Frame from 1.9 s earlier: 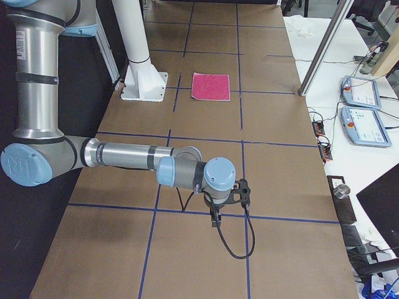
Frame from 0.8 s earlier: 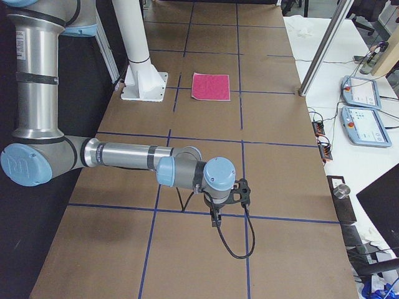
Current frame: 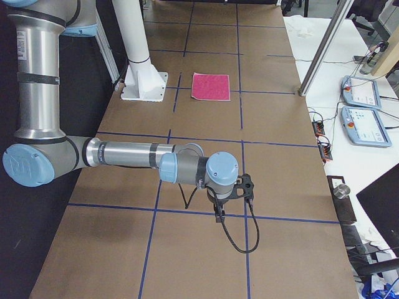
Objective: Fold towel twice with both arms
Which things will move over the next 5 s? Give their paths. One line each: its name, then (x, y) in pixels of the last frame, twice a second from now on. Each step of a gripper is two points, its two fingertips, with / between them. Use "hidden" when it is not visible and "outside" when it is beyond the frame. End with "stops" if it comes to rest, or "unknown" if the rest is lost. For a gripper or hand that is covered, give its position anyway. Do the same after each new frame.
robot's left gripper: outside/(225, 4) (221, 19)/(224, 25) (212, 45)/(215, 51) (203, 60)/(207, 67) (198, 68)/(201, 73) (198, 71)/(200, 75) (197, 73)/(199, 76) (197, 73)/(199, 75) stops
robot's right gripper: (216, 192)/(219, 215) (228, 177)/(233, 199) (234, 153)/(236, 173) (234, 129)/(233, 146) (231, 114)/(228, 130) (230, 110)/(227, 126) (230, 109)/(227, 124) (229, 107)/(227, 123) (229, 107)/(226, 123) (225, 99)/(222, 114) (211, 85)/(206, 98)

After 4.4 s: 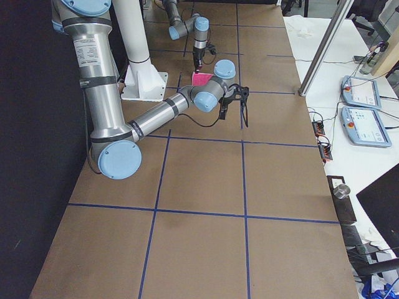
pink and grey towel: (211, 87) (211, 87) (211, 87) (211, 87) (211, 87) (211, 87) (213, 87) (215, 87) (218, 87) (220, 87) (222, 87)
robot's left gripper: (197, 73)/(197, 73) (197, 73)/(197, 73) (197, 73)/(197, 73) (198, 73)/(198, 73) (198, 73)/(198, 73) (198, 73)/(198, 73) (198, 73)/(198, 73) (200, 72)/(200, 72) (206, 70)/(206, 70) (215, 68)/(215, 68) (222, 70)/(223, 70)
robot's right gripper: (226, 102)/(223, 117) (214, 87)/(210, 100) (202, 85)/(198, 96) (199, 90)/(195, 99) (197, 93)/(194, 100) (196, 96)/(194, 100) (194, 98)/(194, 98) (200, 95)/(200, 95) (210, 92)/(210, 92) (219, 91)/(219, 91) (228, 93)/(228, 93)

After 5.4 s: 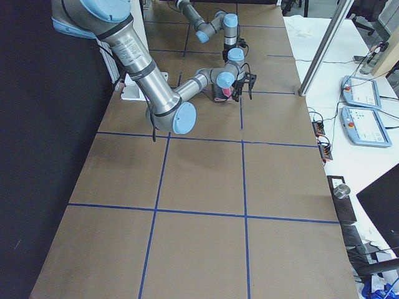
robot's left gripper: (227, 67)/(231, 71) (221, 64)/(228, 69) (209, 70)/(216, 75) (209, 73)/(213, 76) (212, 71)/(216, 75) (212, 72)/(216, 75) (211, 73)/(215, 76) (213, 75)/(213, 75) (216, 72)/(216, 72) (218, 71)/(218, 71) (220, 72)/(220, 72)
robot's right gripper: (240, 95)/(237, 101) (248, 93)/(243, 104) (249, 95)/(246, 106) (248, 98)/(245, 110) (246, 99)/(243, 111) (246, 99)/(243, 112) (247, 100)/(244, 112) (247, 100)/(244, 113) (244, 102)/(241, 115) (241, 103)/(239, 117) (240, 105)/(238, 119)

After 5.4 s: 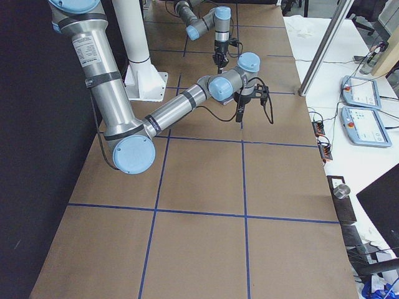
pink and grey towel: (224, 89) (224, 92) (225, 94) (226, 96) stops
robot's left gripper: (221, 74)/(221, 74) (226, 85)/(226, 85) (229, 87)/(229, 87) (233, 92)/(233, 92) (232, 98)/(233, 99) (229, 92)/(239, 97) (231, 71)/(240, 76) (229, 41)/(235, 46) (229, 16)/(231, 20) outside/(228, 4) outside
robot's right gripper: (240, 106)/(238, 121) (240, 108)/(238, 123) (239, 109)/(237, 124) (238, 109)/(236, 124) (237, 110)/(235, 125) (237, 110)/(235, 125) (237, 112)/(236, 128) (233, 130)/(236, 147) (219, 157)/(224, 177) (201, 174)/(204, 197) (207, 186)/(210, 209)

